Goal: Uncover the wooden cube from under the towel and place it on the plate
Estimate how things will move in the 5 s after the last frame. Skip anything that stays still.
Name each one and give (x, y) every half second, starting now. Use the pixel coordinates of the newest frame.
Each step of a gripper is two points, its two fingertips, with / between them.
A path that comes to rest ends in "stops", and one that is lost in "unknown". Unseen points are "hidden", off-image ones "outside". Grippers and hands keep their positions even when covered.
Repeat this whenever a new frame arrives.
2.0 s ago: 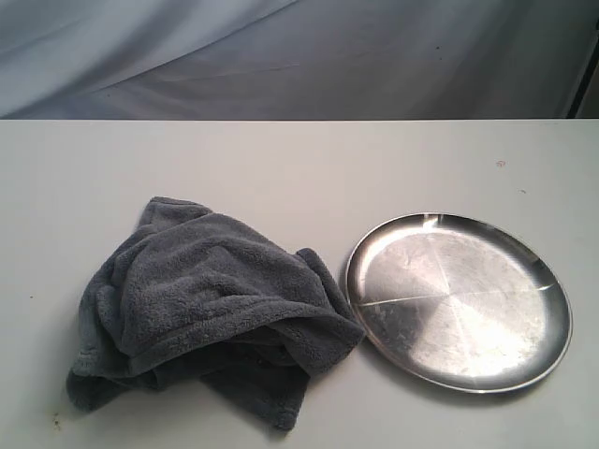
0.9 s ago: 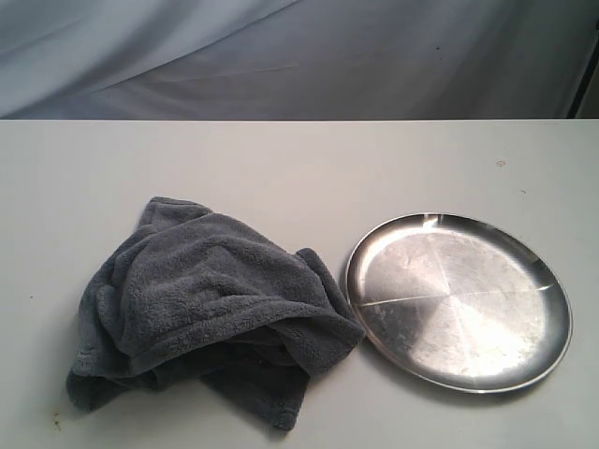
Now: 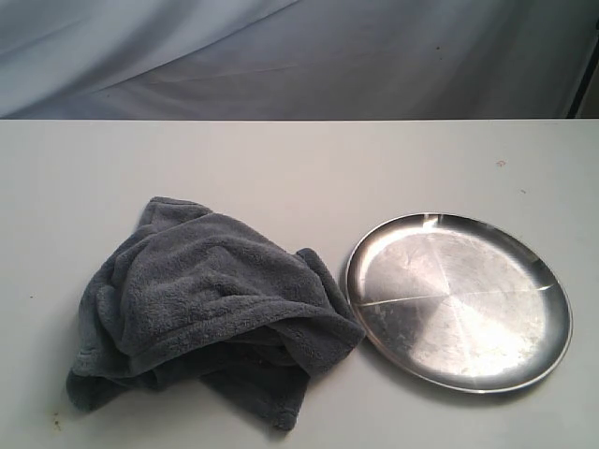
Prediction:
robot's right gripper: outside outside outside outside outside (416, 231)/(416, 231) (254, 332)/(254, 332) (298, 272)/(298, 272) (265, 197)/(265, 197) (154, 234)/(154, 234) (84, 373)/(84, 373)

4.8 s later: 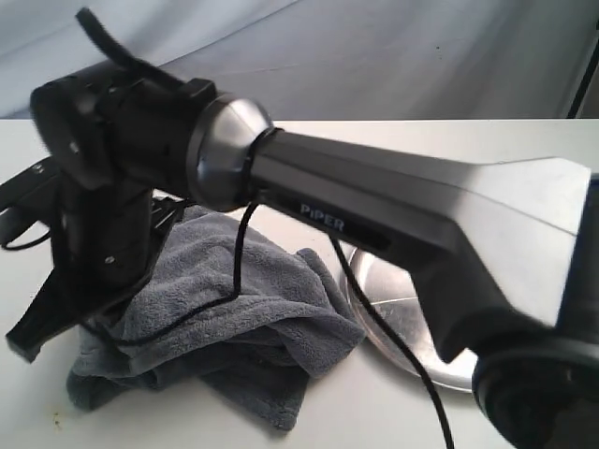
robot's right gripper: (104, 317)/(104, 317) (175, 421)/(175, 421) (344, 294)/(344, 294) (344, 204)/(344, 204) (170, 216)/(170, 216) (116, 354)/(116, 354) (298, 363)/(298, 363) (357, 230)/(357, 230) (236, 212)/(236, 212) (133, 337)/(133, 337) (203, 253)/(204, 252)

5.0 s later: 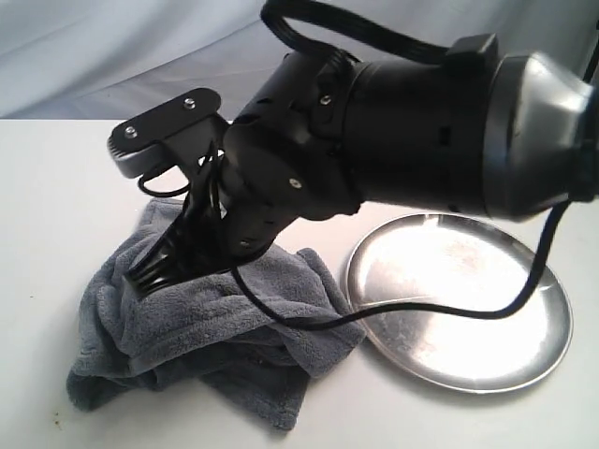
gray towel: (210, 311) (210, 316) (211, 320) (203, 307) (186, 268) (188, 242) (212, 281) (227, 305) (227, 305) (227, 304) (218, 284)
robot's right gripper: (203, 253)/(204, 252) (161, 277)/(220, 231) (183, 314)/(234, 269) (217, 296)/(225, 289) (138, 123)/(149, 118) (190, 83)/(200, 77) (267, 159)/(291, 147) (226, 184)/(298, 148) (211, 350)/(268, 269) (193, 353)/(241, 279) (213, 303)/(215, 300)

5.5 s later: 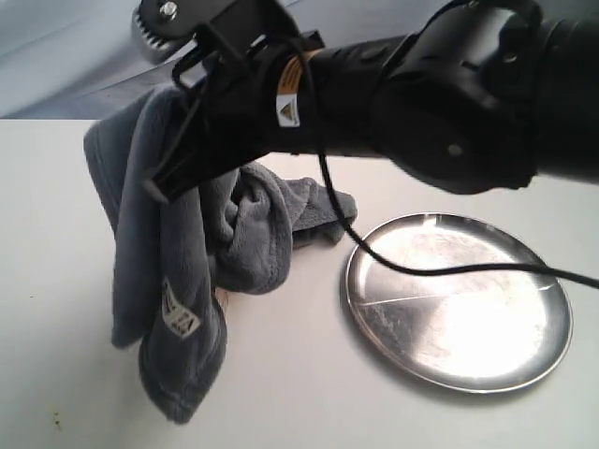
gray towel: (195, 236) (279, 133) (309, 172) (305, 183) stops
robot's right gripper: (183, 107)/(186, 104) outside (321, 110)/(324, 109) (252, 142)/(309, 118) (135, 221)/(214, 217) (167, 256)/(244, 244) (133, 258)/(229, 244) (137, 257)/(230, 246) (130, 250)/(221, 241) (129, 281)/(218, 272) (138, 294)/(218, 284)

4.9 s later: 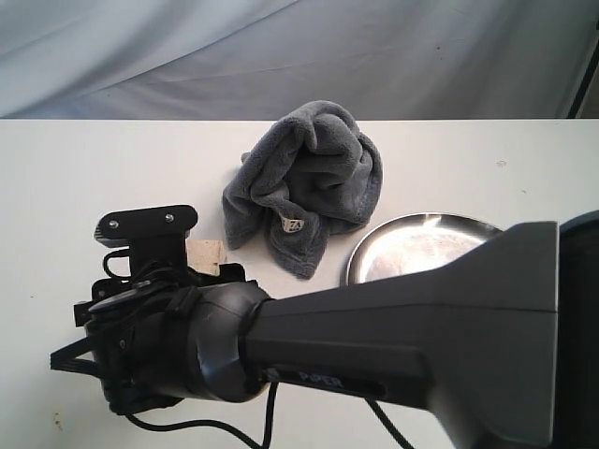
wooden cube: (187, 286) (185, 280) hidden hidden hidden (444, 238) (439, 256) (461, 294) (444, 316) (444, 297) (436, 283)
robot's right gripper: (132, 295)/(218, 285) (150, 290)/(224, 280) (152, 249)/(229, 232) (208, 234)/(287, 214) (349, 211)/(433, 195) (386, 218)/(464, 197) (392, 240)/(462, 218) (416, 273)/(484, 255) (398, 295)/(459, 274) (395, 279)/(456, 260) (402, 266)/(464, 251)

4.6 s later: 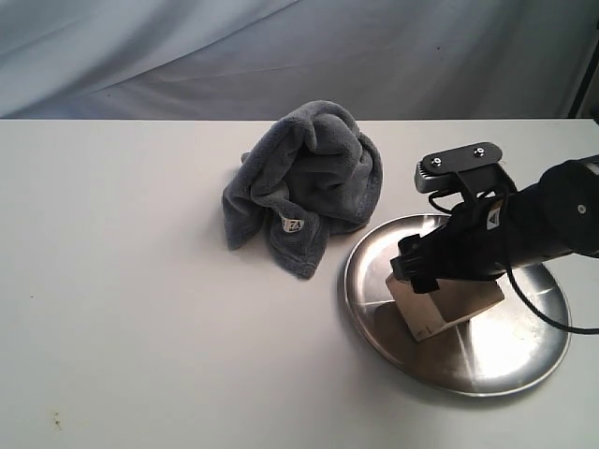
wooden cube: (444, 294) (434, 280) (428, 271) stops
robot's right gripper: (400, 272)/(462, 255) (399, 262)/(464, 246) (391, 199)/(467, 181) (486, 37)/(548, 22) outside outside outside outside outside outside outside

